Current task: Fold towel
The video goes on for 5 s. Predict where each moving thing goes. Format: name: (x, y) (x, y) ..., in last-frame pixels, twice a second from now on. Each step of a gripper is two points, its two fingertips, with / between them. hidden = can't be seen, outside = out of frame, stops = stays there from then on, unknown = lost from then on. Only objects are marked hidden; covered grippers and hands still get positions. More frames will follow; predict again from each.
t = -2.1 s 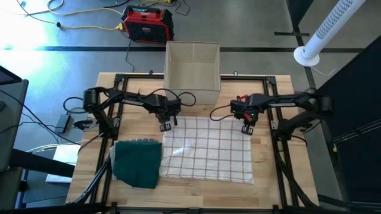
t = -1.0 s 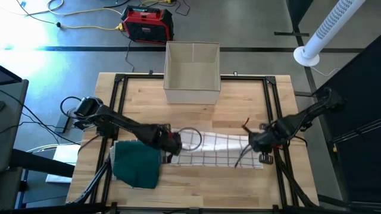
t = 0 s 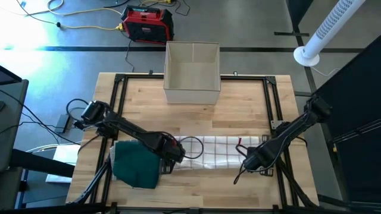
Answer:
white checked towel: (217, 153) (217, 153) (217, 153) (217, 153) (220, 152) (218, 147) (207, 140) stops
left gripper: (173, 163)/(171, 165) (174, 158)/(170, 166) (167, 156)/(160, 171) (170, 156)/(163, 170) (174, 155)/(171, 158) (180, 146)/(179, 147) (184, 141)/(183, 143) (184, 141)/(183, 143) (183, 132)/(183, 139) (193, 125)/(193, 134) (203, 121)/(203, 129)
right gripper: (251, 163)/(253, 165) (242, 158)/(248, 168) (240, 147)/(244, 156) (242, 146)/(245, 155) (247, 152)/(249, 154) (242, 145)/(243, 147) (208, 130)/(208, 132) (195, 132)/(196, 133) (206, 130)/(206, 132) (217, 129)/(218, 131) (225, 129)/(226, 131)

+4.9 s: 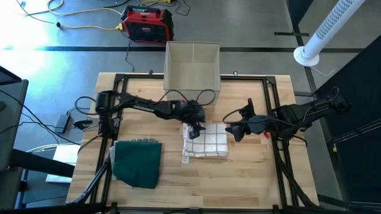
white checked towel: (205, 140) (205, 140) (203, 140) (192, 150) (158, 169) (135, 179) (140, 173) (136, 164) (136, 162) (136, 161) (135, 158)
dark green towel: (137, 164) (137, 164) (137, 164) (137, 164) (137, 164) (137, 164) (137, 163) (138, 160) (138, 159) (138, 158) (138, 155)
grey striped towel: (134, 161) (134, 161) (134, 161) (134, 161) (134, 161) (134, 161) (134, 160) (134, 158) (134, 156) (134, 156) (134, 153)
left gripper: (204, 120)/(204, 129) (200, 126)/(199, 131) (195, 131)/(194, 133) (185, 143)/(184, 145) (159, 163)/(157, 164) (135, 172)/(133, 173) (136, 165)/(134, 166) (134, 153)/(133, 154) (137, 148)/(131, 151) (135, 163)/(125, 167) (133, 161)/(127, 164)
right gripper: (225, 128)/(226, 130) (226, 131)/(227, 132) (227, 132)/(228, 133) (230, 129)/(231, 130) (232, 125)/(233, 126) (231, 123)/(232, 124) (230, 123)/(231, 124) (230, 122)/(231, 123) (231, 121)/(231, 122) (230, 119)/(231, 120) (230, 118)/(231, 119)

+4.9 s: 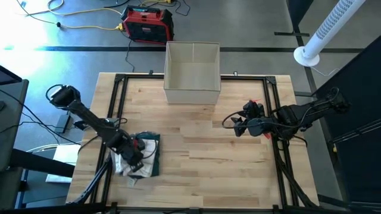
white checked towel: (134, 158) (140, 155) (151, 155) (166, 150) (178, 147) (176, 147) (173, 145) (171, 144) stops
dark green towel: (137, 156) (142, 153) (152, 152) (167, 148) (179, 145) (178, 145) (174, 144) (173, 143) stops
grey striped towel: (133, 153) (138, 150) (148, 150) (163, 146) (175, 143) (173, 143) (170, 141) (168, 140) stops
left gripper: (132, 162)/(126, 165) (137, 158)/(132, 160) (148, 156)/(145, 158) (158, 155)/(153, 159) (165, 156)/(159, 161) (163, 159)/(155, 164) (158, 156)/(151, 161) (155, 154)/(149, 160) (155, 149)/(150, 156) (159, 141)/(154, 146) (162, 133)/(159, 136)
right gripper: (230, 118)/(231, 119) (230, 118)/(231, 119) (230, 118)/(231, 119) (217, 127)/(218, 130) (203, 136)/(204, 140) (192, 141)/(193, 146) (191, 137)/(192, 142) (189, 141)/(190, 145) (186, 151)/(187, 154) (190, 148)/(191, 150) (201, 138)/(202, 140)

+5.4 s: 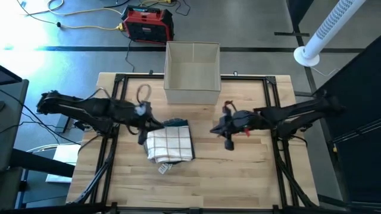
left gripper: (165, 126)/(163, 127) (164, 121)/(163, 123) (158, 125)/(157, 126) (153, 131)/(153, 132) (153, 136)/(152, 137) (150, 135)/(150, 136) (148, 131)/(148, 132) (149, 129)/(148, 130) stops
right gripper: (210, 131)/(211, 132) (220, 128)/(221, 129) (233, 133)/(234, 135) (244, 134)/(244, 136) (246, 129)/(247, 130) (246, 129)/(246, 131) (243, 132)/(244, 133) (241, 130)/(242, 131) stops

